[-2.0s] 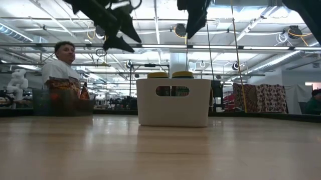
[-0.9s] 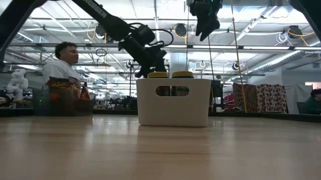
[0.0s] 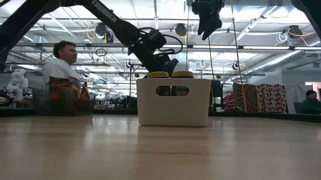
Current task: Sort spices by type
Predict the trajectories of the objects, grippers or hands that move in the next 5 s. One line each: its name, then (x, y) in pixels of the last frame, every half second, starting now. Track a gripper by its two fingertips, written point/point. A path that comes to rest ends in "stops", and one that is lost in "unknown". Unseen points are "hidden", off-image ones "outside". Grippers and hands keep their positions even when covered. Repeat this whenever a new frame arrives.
green-labelled oregano jar: hidden hidden hidden hidden hidden hidden hidden (156, 39) (123, 1) hidden hidden
robot's left gripper: (167, 88)/(176, 85) (165, 92)/(173, 91) (168, 89)/(177, 88) (167, 95)/(176, 94) (169, 94)/(178, 92) (169, 94)/(176, 93) (169, 82)/(175, 80) (157, 34)/(161, 28) outside outside outside
robot's right gripper: (199, 35)/(202, 40) (200, 35)/(204, 40) (199, 34)/(203, 39) (198, 33)/(202, 38) (198, 33)/(202, 38) (198, 33)/(202, 38) (198, 33)/(202, 38) (198, 33)/(202, 38) (194, 27)/(196, 33) (181, 23)/(185, 33) outside

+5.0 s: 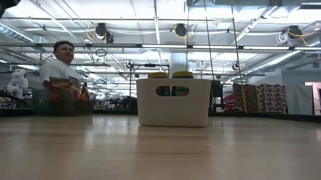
robot's right gripper: outside outside outside outside outside outside outside outside outside outside (262, 4)/(263, 20)

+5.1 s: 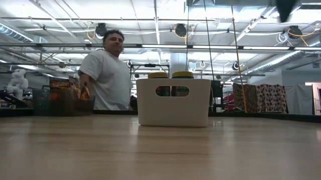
robot's right gripper: (288, 4)/(283, 21) outside outside outside outside outside outside outside outside outside outside

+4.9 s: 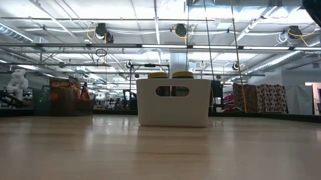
robot's right gripper: outside outside outside (285, 59)/(300, 77) outside/(291, 20) outside outside outside outside (295, 103)/(295, 103) (314, 52)/(314, 52)

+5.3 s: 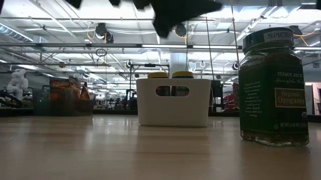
green-labelled oregano jar: (273, 88) (273, 88) (273, 88) (273, 88) (273, 88) (267, 66) (256, 30) (249, 6) hidden hidden hidden
robot's left gripper: (220, 5)/outside (254, 31)/outside (255, 39)/(279, 9) (271, 52)/(303, 25) (267, 59)/(298, 37) (267, 59)/(297, 38) (269, 46)/(290, 28) outside outside outside outside
robot's right gripper: outside outside outside outside outside outside outside outside outside (319, 9)/(319, 9) (265, 7)/(265, 7)

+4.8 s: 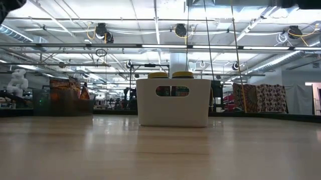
robot's right gripper: (289, 4)/(289, 4) (254, 10)/(254, 10) (255, 10)/(255, 10) (255, 10)/(255, 10) (255, 10)/(255, 10) (255, 10)/(255, 10) (255, 10)/(255, 10) (255, 10)/(255, 10) (253, 10)/(253, 10) (253, 19)/(253, 19) (260, 24)/(260, 24)

